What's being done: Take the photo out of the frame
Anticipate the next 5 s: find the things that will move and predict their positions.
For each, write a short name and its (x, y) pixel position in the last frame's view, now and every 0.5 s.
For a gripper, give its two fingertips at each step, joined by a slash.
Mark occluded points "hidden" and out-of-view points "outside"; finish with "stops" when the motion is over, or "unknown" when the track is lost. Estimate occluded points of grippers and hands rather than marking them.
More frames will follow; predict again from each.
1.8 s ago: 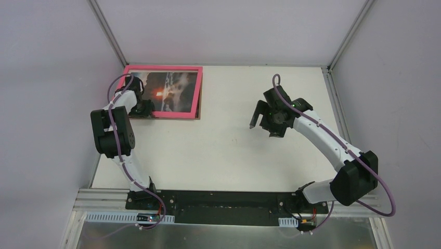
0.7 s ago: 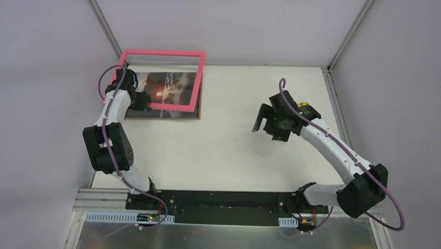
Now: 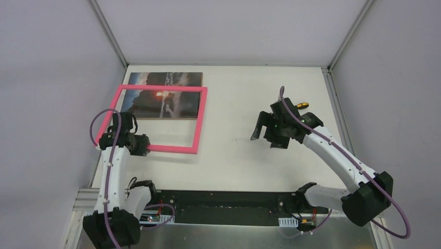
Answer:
pink picture frame: (155, 117) (151, 134) (149, 147) (149, 148) stops
robot's left gripper: (147, 150)/(147, 145) (141, 175)/(142, 170) (141, 178)/(142, 174) (139, 179)/(140, 175) (136, 181)/(138, 172) (132, 174)/(137, 159) (154, 121)/(163, 110) (165, 101)/(173, 93) (164, 101)/(170, 93) (164, 106)/(170, 98) (164, 106)/(170, 98)
robot's right gripper: (252, 138)/(270, 145) (250, 143)/(268, 149) (250, 143)/(269, 149) (250, 142)/(269, 149) (249, 142)/(268, 148) (247, 142)/(266, 149) (222, 121)/(232, 127) (201, 105)/(203, 107) (198, 110)/(200, 112) stops

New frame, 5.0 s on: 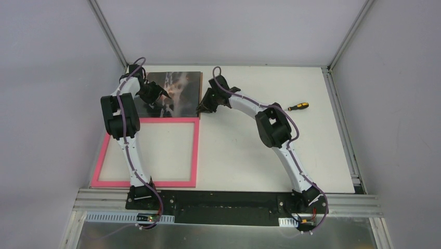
robot's left gripper: (164, 106)/(170, 98) (164, 107)/(169, 99) (165, 107)/(171, 99) (169, 106)/(173, 97) (177, 106)/(181, 97) (181, 106)/(185, 98) (181, 106)/(185, 98) (181, 106)/(185, 98) (181, 106)/(185, 98) (182, 106)/(186, 98) (191, 107)/(195, 99)

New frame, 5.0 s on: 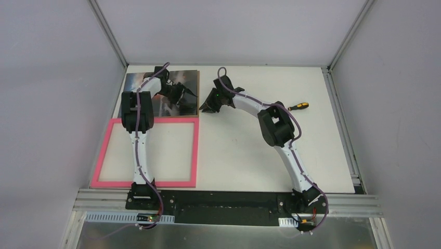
robot's left gripper: (191, 108)/(196, 99) (155, 100)/(166, 91) (122, 104)/(135, 95) (124, 111)/(134, 101) (124, 112)/(134, 102) (124, 112)/(134, 102) (124, 112)/(134, 102) (124, 113)/(135, 103) (135, 112)/(147, 102) (148, 109)/(160, 97) (126, 105)/(136, 91)
robot's right gripper: (200, 109)/(203, 111) (200, 109)/(209, 115) (200, 107)/(205, 111) (196, 105)/(199, 107) (196, 107)/(198, 109) (195, 111)/(199, 113) (196, 113)/(199, 114) (195, 109)/(197, 110) (196, 104)/(199, 106) (196, 107)/(201, 111) (196, 101)/(203, 106)

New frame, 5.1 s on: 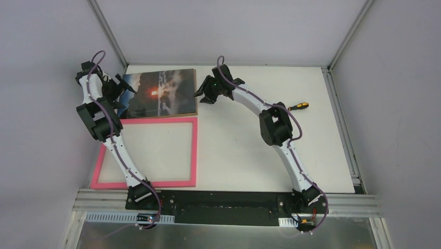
robot's left gripper: (124, 106)/(135, 92) (122, 109)/(133, 96) (141, 101)/(153, 89) (156, 103)/(167, 91) (136, 100)/(148, 88) (144, 101)/(156, 89) (155, 107)/(167, 97) (167, 107)/(180, 96) (126, 97)/(142, 88) (114, 98)/(132, 94) (115, 109)/(132, 105)
robot's right gripper: (194, 96)/(200, 101) (197, 103)/(202, 107) (195, 106)/(201, 111) (208, 90)/(216, 97) (188, 97)/(196, 103) (194, 97)/(201, 104) (199, 101)/(206, 107) (201, 102)/(209, 108) (199, 102)/(208, 110) (199, 106)/(208, 115) (198, 107)/(208, 115)

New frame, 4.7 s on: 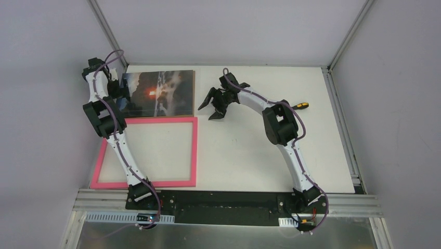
robot's left gripper: (114, 105)/(131, 101) (117, 110)/(133, 105) (125, 109)/(141, 103) (125, 109)/(141, 102) (125, 110)/(140, 103) (123, 111)/(139, 103) (124, 107)/(139, 98) (114, 104)/(131, 95) (140, 94)/(155, 83) (156, 94)/(169, 84) (156, 91)/(169, 80)
robot's right gripper: (199, 110)/(209, 118) (198, 107)/(208, 115) (206, 101)/(216, 111) (205, 85)/(215, 94) (197, 87)/(205, 96) (197, 90)/(205, 100) (201, 95)/(207, 103) (202, 97)/(208, 104) (204, 90)/(211, 97) (202, 92)/(208, 97) (204, 91)/(205, 92)

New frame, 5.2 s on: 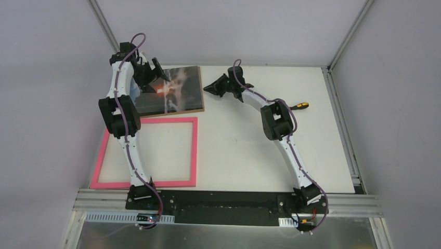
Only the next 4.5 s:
robot's left gripper: (156, 91)/(169, 80) (159, 93)/(172, 82) (164, 97)/(175, 85) stops
robot's right gripper: (204, 89)/(204, 90) (209, 98)/(212, 102) (206, 103)/(209, 107) (204, 105)/(206, 108) (202, 106)/(204, 108) (202, 106)/(204, 108) (201, 108)/(204, 110) (200, 105)/(204, 108) (198, 103)/(202, 106) (194, 98)/(198, 104)

